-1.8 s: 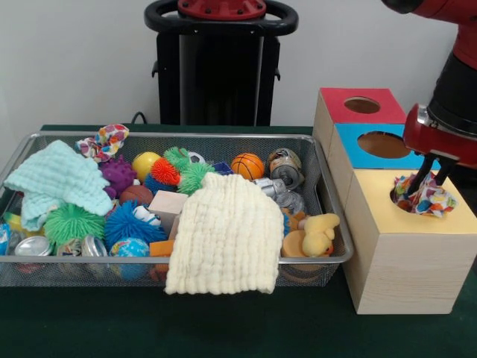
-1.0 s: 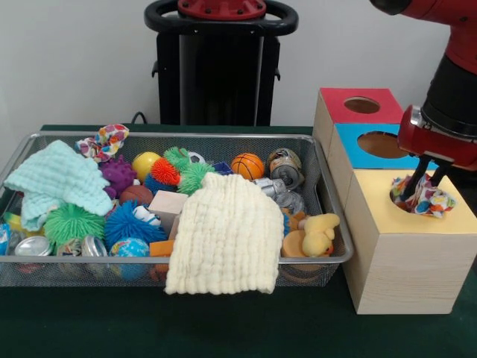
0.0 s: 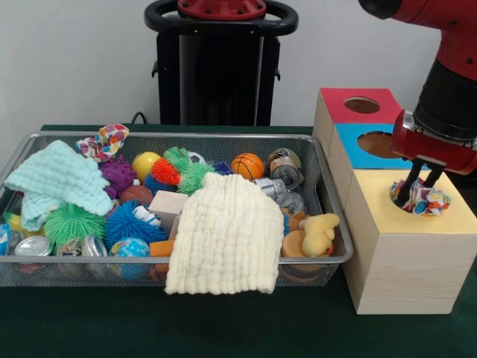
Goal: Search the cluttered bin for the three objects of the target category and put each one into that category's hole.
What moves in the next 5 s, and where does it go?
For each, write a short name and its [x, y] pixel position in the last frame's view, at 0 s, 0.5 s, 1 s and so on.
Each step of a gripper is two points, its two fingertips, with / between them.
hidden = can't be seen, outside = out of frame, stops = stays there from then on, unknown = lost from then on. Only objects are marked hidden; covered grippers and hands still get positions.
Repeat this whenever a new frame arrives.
gripper: [404, 200]/[404, 200] [403, 203]/[403, 203] [398, 204]/[398, 204] [396, 206]/[396, 206] [393, 206]/[393, 206] [392, 207]/[392, 207] [393, 207]/[393, 207] [396, 206]/[396, 206] [396, 206]/[396, 206] [398, 209]/[393, 208] [410, 214]/[389, 207]

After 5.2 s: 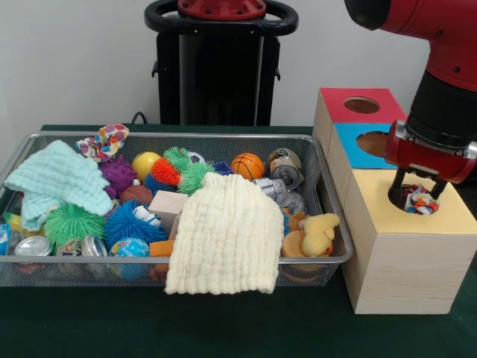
gripper: [410, 214]/[389, 207] [410, 214]/[389, 207] [410, 214]/[389, 207] [401, 210]/[401, 210] [401, 210]/[401, 210] [400, 210]/[400, 210] [394, 210]/[394, 210] [398, 209]/[398, 209] [402, 204]/[402, 204] [403, 199]/[403, 199] [404, 198]/[404, 198]

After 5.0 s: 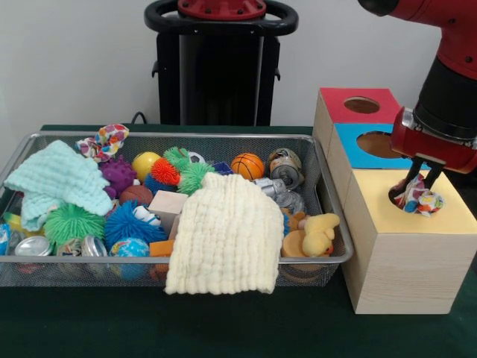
gripper: [404, 198]/[404, 198] [414, 201]/[397, 195] [420, 202]/[393, 193] [420, 202]/[393, 193] [419, 202]/[393, 193] [411, 199]/[401, 196] [405, 197]/[405, 197] [405, 196]/[405, 196] [406, 193]/[406, 193] [409, 191]/[409, 191] [410, 191]/[410, 191]

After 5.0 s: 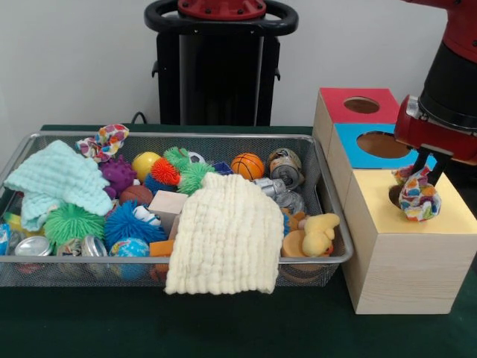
multicolored polka-dot scrunchie: [418, 194] [429, 193] [429, 193] [427, 193] [426, 191] [424, 188] [426, 184] [423, 188] [420, 187] [417, 186] [416, 186]
gripper: [410, 191]/[410, 191] [426, 196]/[394, 186] [427, 196]/[394, 186] [426, 195]/[393, 185] [426, 193]/[393, 182] [426, 187]/[392, 176] [430, 183]/[395, 172] [430, 177]/[395, 167] [420, 169]/[386, 159] [406, 171]/[373, 160] [403, 173]/[370, 162]

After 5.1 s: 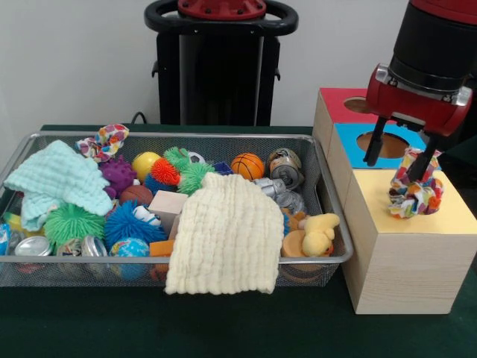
gripper: [403, 174]/[369, 163] [399, 178]/[366, 167] [391, 185]/[360, 174] [389, 188]/[358, 176] [390, 187]/[359, 176] [391, 188]/[360, 176] [389, 186]/[358, 174] [392, 179]/[360, 167] [400, 175]/[368, 163] [412, 160]/[379, 149] [421, 147]/[387, 135]

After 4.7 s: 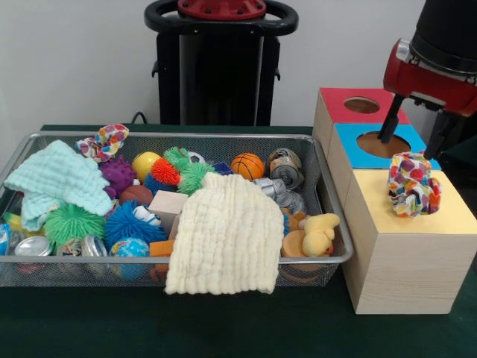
gripper: [417, 152]/[383, 140] [424, 146]/[389, 133] [429, 143]/[393, 131] [420, 139]/[402, 133] [411, 136]/[411, 136] [411, 136]/[411, 136] [411, 136]/[411, 136] [408, 138]/[408, 138] [403, 144]/[403, 144] [400, 153]/[400, 153] [397, 159]/[397, 159]

